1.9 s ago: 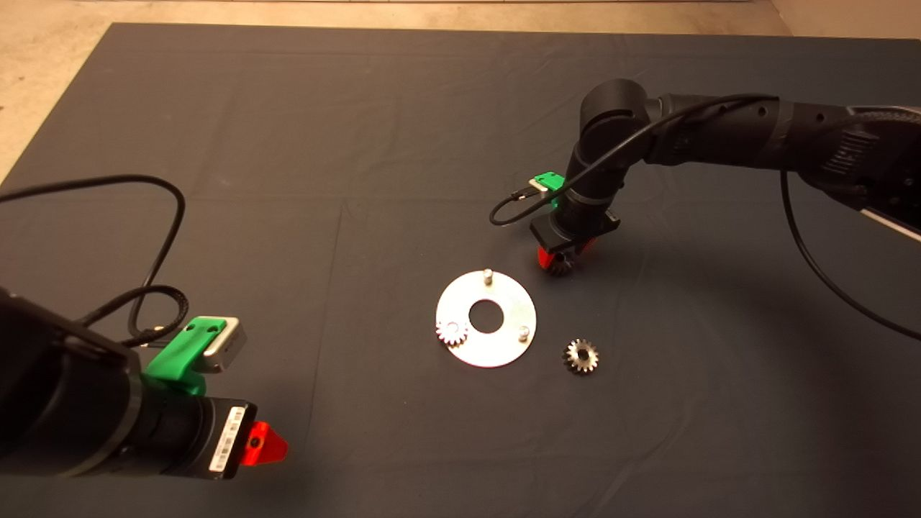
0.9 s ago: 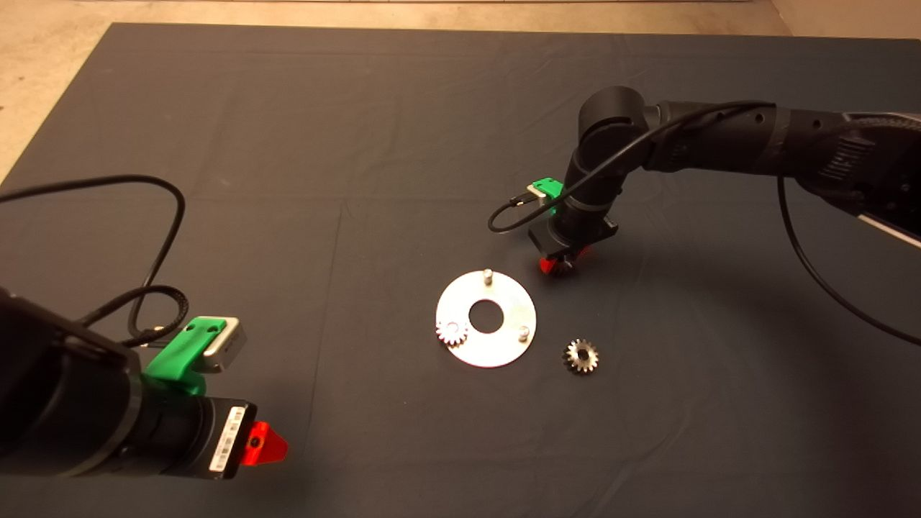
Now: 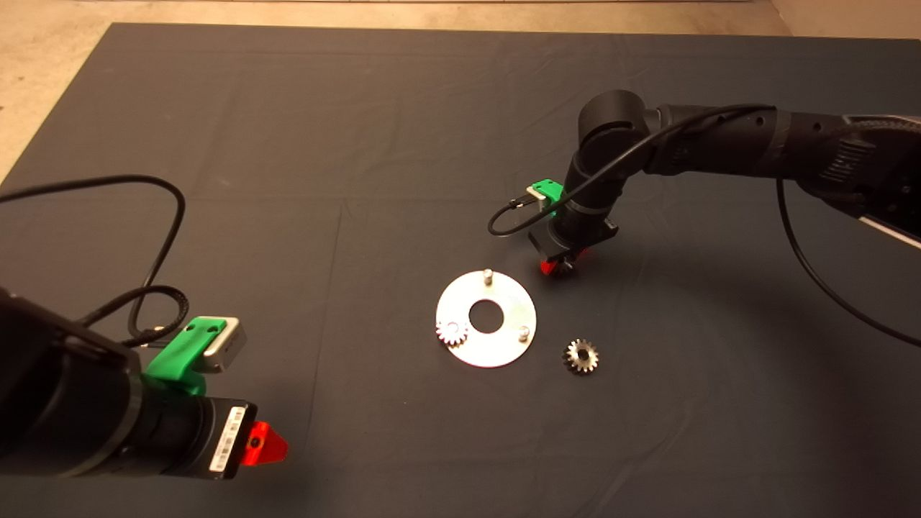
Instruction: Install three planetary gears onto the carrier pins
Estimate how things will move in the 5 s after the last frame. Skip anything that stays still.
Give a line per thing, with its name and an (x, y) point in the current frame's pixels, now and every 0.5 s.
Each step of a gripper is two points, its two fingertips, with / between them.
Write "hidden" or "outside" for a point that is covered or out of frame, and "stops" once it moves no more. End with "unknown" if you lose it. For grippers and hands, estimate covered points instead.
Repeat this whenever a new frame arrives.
small steel gear: (561, 262) (561, 261) (560, 255) (545, 247) (524, 253) (512, 257) (505, 259) (501, 260) (499, 260) (497, 264) (494, 267)
robot's right gripper: (549, 271)/(569, 263) (549, 271)/(568, 263) (548, 264)/(567, 256) (536, 254)/(556, 244) (514, 261)/(533, 250) (506, 261)/(525, 250) (495, 264)/(515, 252) (491, 265)/(511, 254) (490, 265)/(509, 253) (487, 267)/(506, 255) (484, 272)/(503, 260)

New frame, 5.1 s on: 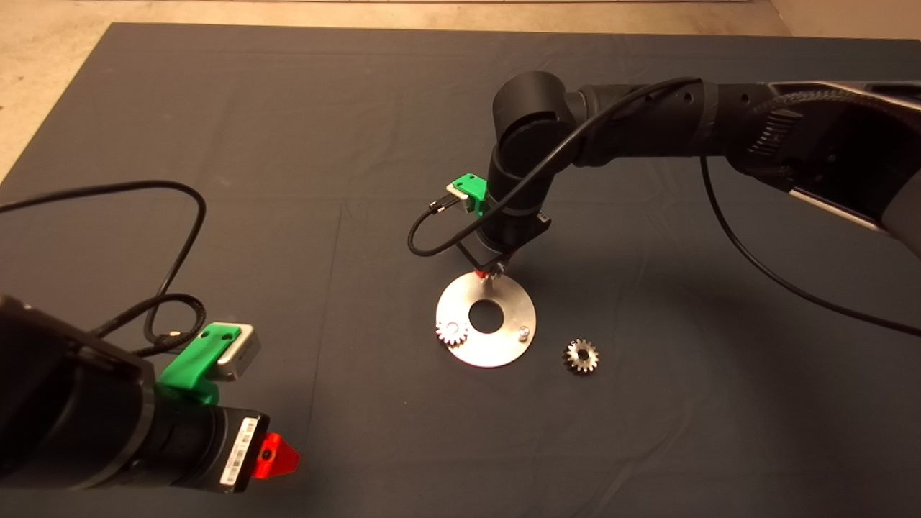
robot's right gripper: (483, 273)/(502, 261) (482, 279)/(502, 267) (482, 282)/(500, 270) (481, 281)/(500, 270) (480, 277)/(500, 266) (480, 277)/(500, 266) (479, 278)/(500, 266) (475, 281)/(500, 266) (491, 299)/(523, 277) (537, 321)/(577, 295) (544, 332)/(586, 303)

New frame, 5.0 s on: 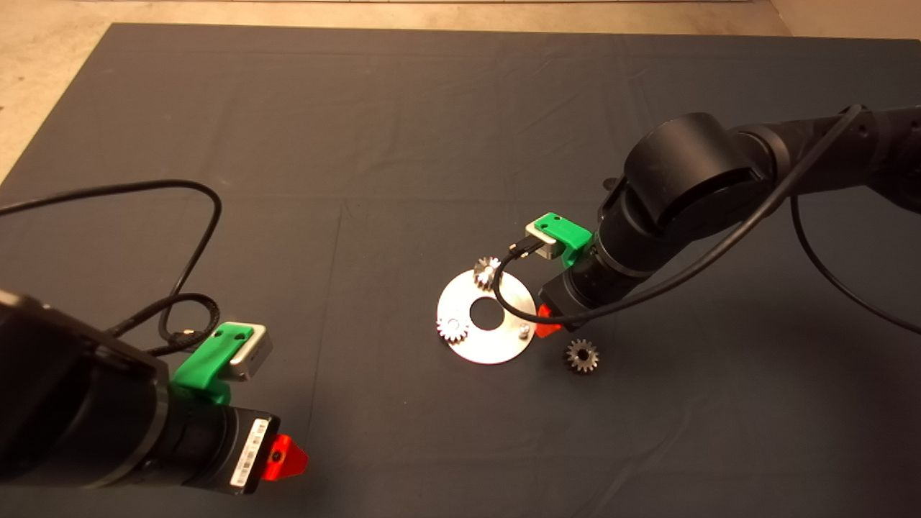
robot's right gripper: (544, 332)/(586, 303) (546, 347)/(589, 320) (559, 365)/(602, 340) (563, 377)/(606, 353) (563, 387)/(603, 359) (563, 374)/(601, 346) (562, 363)/(599, 336) stops

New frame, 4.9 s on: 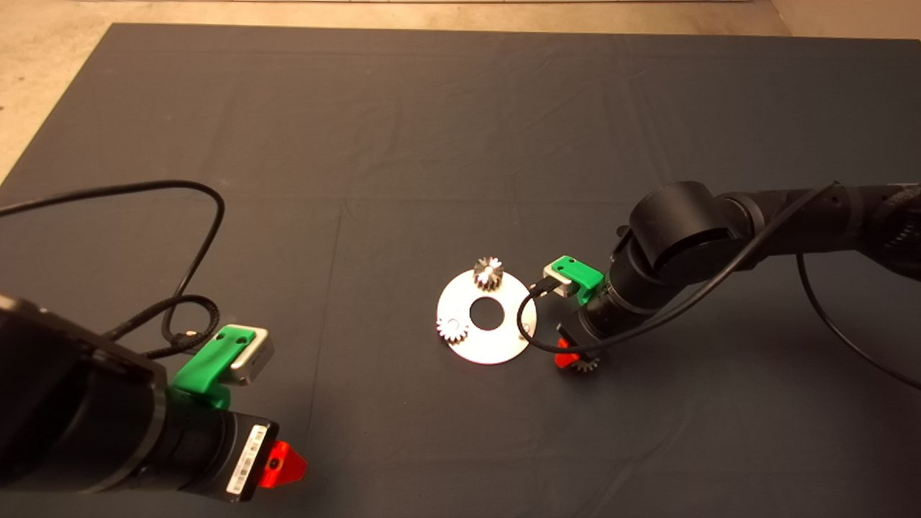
robot's left gripper: (211, 458)/(293, 471) (210, 459)/(292, 472) (210, 459)/(292, 472) (210, 459)/(292, 472) (206, 468)/(289, 481) (199, 482)/(283, 497) (197, 485)/(282, 501) stops
robot's right gripper: (563, 361)/(599, 335) (564, 360)/(599, 336) (564, 366)/(598, 342) (564, 381)/(595, 356) (567, 382)/(595, 359) (567, 371)/(593, 350) (568, 366)/(590, 349) stops

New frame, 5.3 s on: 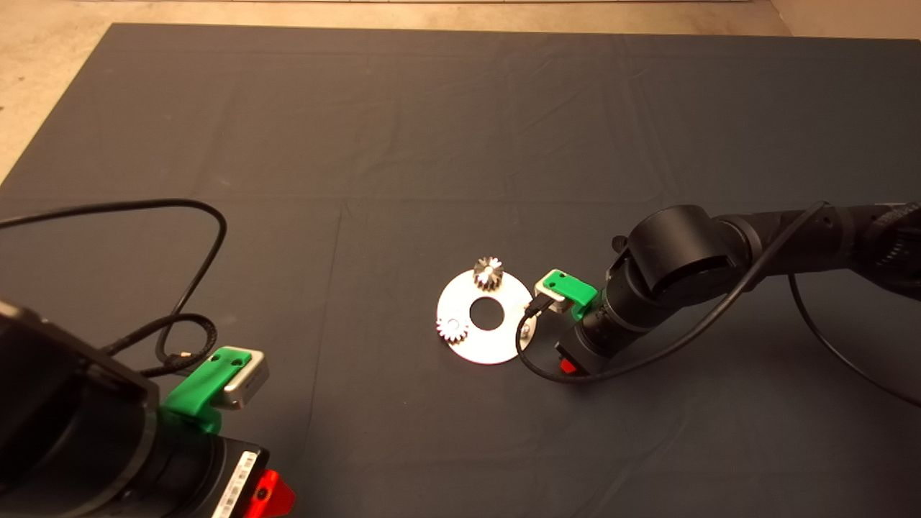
robot's right gripper: (568, 365)/(583, 349) (568, 367)/(583, 351) (566, 351)/(581, 336) (560, 342)/(575, 326) (555, 350)/(569, 333) (536, 350)/(551, 333) (525, 341)/(540, 325) (521, 333)/(536, 318) stops

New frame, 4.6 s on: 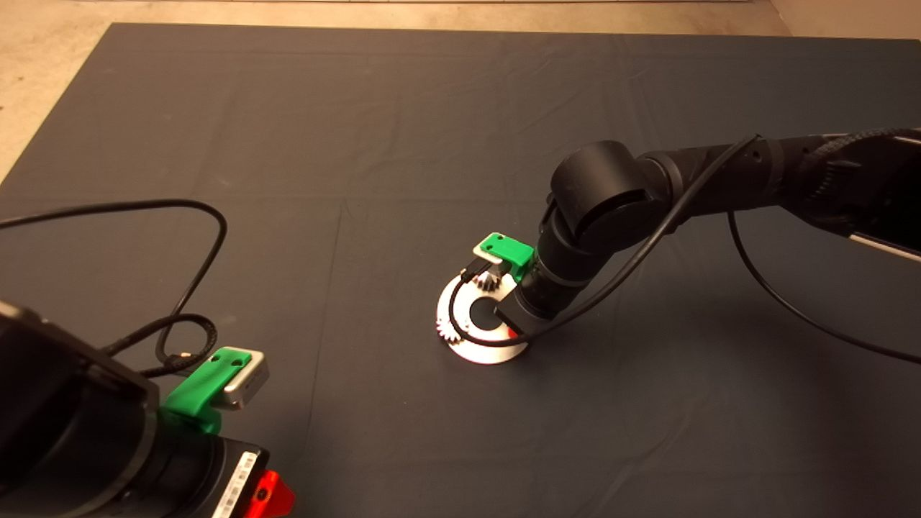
robot's right gripper: (516, 334)/(531, 318) (516, 333)/(531, 318) (516, 333)/(532, 317) (516, 333)/(532, 317) (517, 333)/(532, 317) (517, 333)/(532, 317) (517, 325)/(533, 309) (516, 312)/(531, 296) (512, 320)/(527, 303) (520, 330)/(535, 314) (525, 330)/(540, 314)

